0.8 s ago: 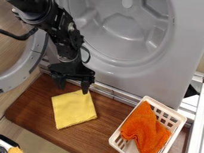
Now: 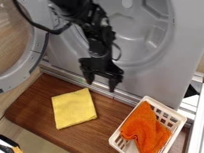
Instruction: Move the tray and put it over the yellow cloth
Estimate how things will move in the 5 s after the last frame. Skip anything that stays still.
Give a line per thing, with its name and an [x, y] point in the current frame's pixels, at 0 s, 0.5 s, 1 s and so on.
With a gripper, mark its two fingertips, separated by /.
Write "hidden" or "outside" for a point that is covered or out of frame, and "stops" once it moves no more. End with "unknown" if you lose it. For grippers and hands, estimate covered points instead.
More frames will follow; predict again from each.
white plastic basket tray: [148, 131] [148, 131] [148, 131] [149, 131] [149, 130] [144, 129] [117, 123] [93, 116] [76, 111] [71, 111] [65, 111]
orange cloth: [145, 129] [145, 129] [145, 133] [146, 134] [144, 132] [137, 130] [112, 125] [88, 118] [73, 113] [69, 113] [66, 113]
black robot gripper: [90, 84]/[112, 92] [112, 98]/[134, 106] [123, 111]/[145, 122] [130, 119]/[142, 126] [132, 117]/[140, 122] [128, 113]/[134, 118] [101, 107]/[107, 112] [76, 101]/[83, 105] [60, 97]/[67, 102] [56, 98]/[64, 102] [50, 95]/[66, 102]

